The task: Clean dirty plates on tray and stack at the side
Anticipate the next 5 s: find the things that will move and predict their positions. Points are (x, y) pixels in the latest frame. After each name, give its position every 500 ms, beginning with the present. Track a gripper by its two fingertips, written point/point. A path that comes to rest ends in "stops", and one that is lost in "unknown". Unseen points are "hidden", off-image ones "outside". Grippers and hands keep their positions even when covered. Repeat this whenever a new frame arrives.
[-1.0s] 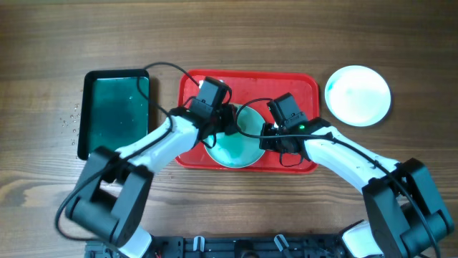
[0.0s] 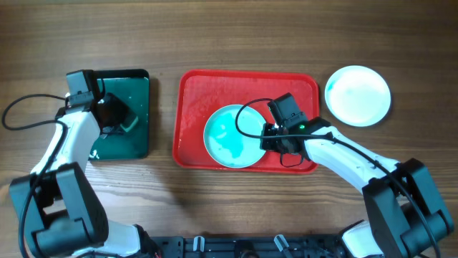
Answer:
light teal plate: (235, 136) (236, 136) (266, 104) (274, 75) (295, 109) (326, 102) (358, 96) stops
robot's left gripper: (119, 116)/(121, 113) (105, 121)/(125, 95) (111, 121)/(131, 95) stops
robot's right gripper: (268, 142)/(269, 142) (269, 143)/(269, 143) (301, 98)/(302, 98) (284, 58)/(284, 58) (321, 79)/(322, 79) (407, 91)/(407, 91) (393, 89)/(409, 104) (387, 129)/(422, 155) (392, 135)/(428, 164) (343, 126)/(375, 127) (334, 131)/(374, 130)

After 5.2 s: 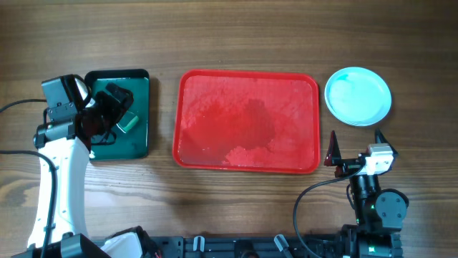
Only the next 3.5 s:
robot's left gripper: (112, 121)/(131, 95) (112, 121)/(131, 95) (133, 136)/(163, 125) (131, 142)/(165, 141) (117, 136)/(156, 136) (108, 139)/(147, 135) (112, 137)/(152, 136) (112, 137)/(152, 136)

